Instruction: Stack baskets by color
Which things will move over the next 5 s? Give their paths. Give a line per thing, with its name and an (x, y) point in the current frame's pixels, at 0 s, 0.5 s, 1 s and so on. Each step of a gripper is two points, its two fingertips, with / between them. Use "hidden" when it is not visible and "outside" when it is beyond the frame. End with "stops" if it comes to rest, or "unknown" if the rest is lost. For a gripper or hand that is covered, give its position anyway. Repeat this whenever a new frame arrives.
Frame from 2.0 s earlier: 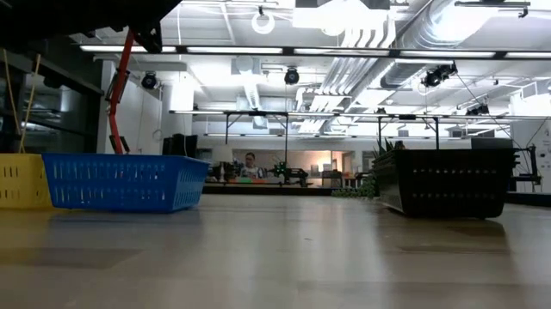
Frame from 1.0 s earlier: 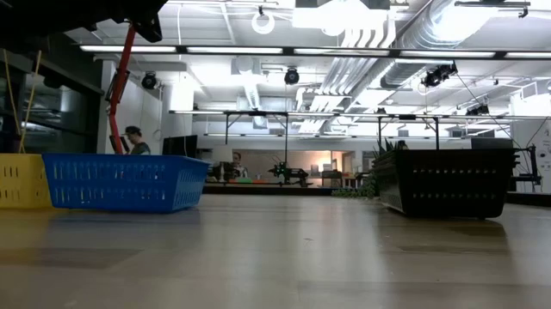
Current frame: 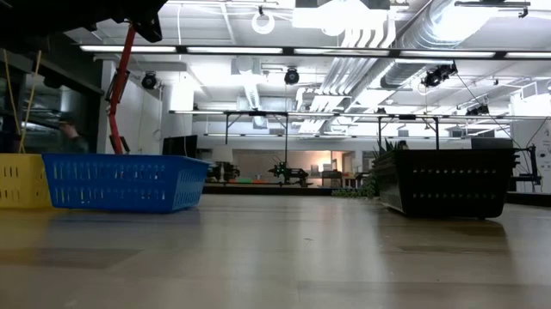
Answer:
robot's right gripper: outside outside outside outside outside outside outside outside outside (418, 103)/(418, 103) (342, 89)/(342, 89)

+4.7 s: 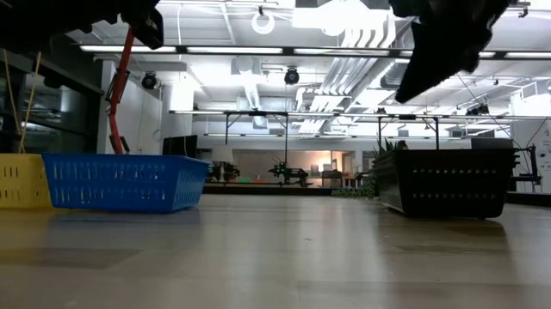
blue plastic basket: (127, 182) (127, 182) (127, 182) (128, 182) (144, 174) (179, 152) (258, 183) (317, 75) hidden hidden hidden
robot's right gripper: (399, 101)/(399, 101) (305, 96)/(306, 97) (208, 103)/(232, 121) (193, 159)/(224, 172) (194, 165)/(225, 177) (222, 182)/(228, 183) (287, 161)/(288, 161) (332, 60)/(332, 60) outside outside outside

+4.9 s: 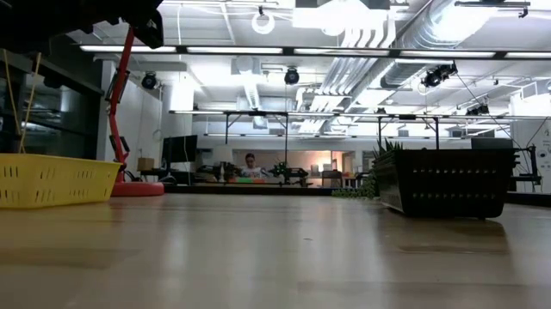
robot's right gripper: outside outside outside outside outside outside outside outside outside outside/(431, 38) outside

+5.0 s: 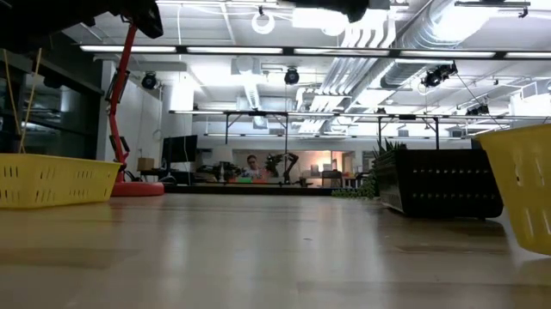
robot's right gripper: outside outside/(354, 0) (352, 11)/(353, 27) outside/(345, 18) outside/(345, 17) outside/(345, 18) (353, 0)/(345, 20) (352, 4)/(344, 23) (352, 7)/(344, 26) (351, 9)/(344, 27) (351, 13)/(343, 31)

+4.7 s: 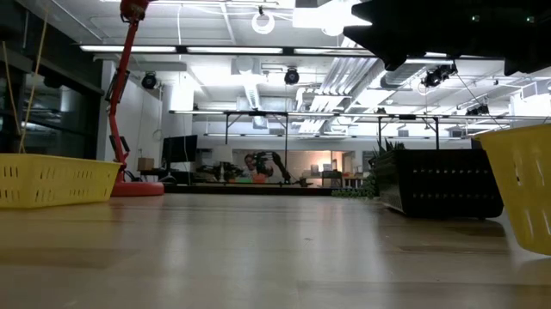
yellow plastic basket: hidden hidden (129, 38) (119, 94) (61, 119) (55, 122) (52, 122) (50, 122) (44, 126) (42, 136) (49, 144)
robot's left gripper: outside (73, 39)/(73, 39) outside (137, 76)/(137, 76) (101, 105)/(101, 105) (93, 108)/(93, 108) (88, 108)/(88, 108) (82, 106)/(82, 106) (82, 106)/(82, 106) (71, 126)/(71, 126) (80, 128)/(77, 127)
robot's right gripper: (351, 11)/(344, 29) (351, 16)/(343, 33) (350, 18)/(343, 35) (348, 25)/(342, 42) (348, 28)/(342, 45) stops

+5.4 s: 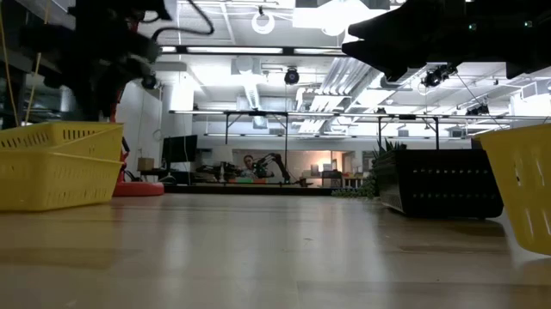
yellow plastic basket: (50, 152) (50, 152) (50, 152) (50, 152) (50, 169) stops
yellow plastic basket: (542, 187) (542, 187) (542, 187) (542, 187) (542, 187) (542, 187) (542, 187) (542, 187) (542, 187) (464, 133) (274, 71)
robot's left gripper: (108, 118)/(92, 117) (147, 92)/(144, 90) (146, 106)/(146, 106) (136, 108)/(136, 108) (135, 133)/(135, 133) (174, 45)/(174, 45) (182, 22)/(182, 22) (158, 2)/(158, 2) outside (153, 1)/(153, 1) outside
robot's right gripper: (348, 30)/(342, 47) (348, 34)/(342, 50) (347, 36)/(342, 51) (347, 36)/(342, 52) (347, 37)/(342, 52) (341, 10)/(335, 30) (384, 22)/(367, 55) outside/(503, 90) outside/(516, 179) (442, 137)/(438, 139) (230, 21)/(230, 21)

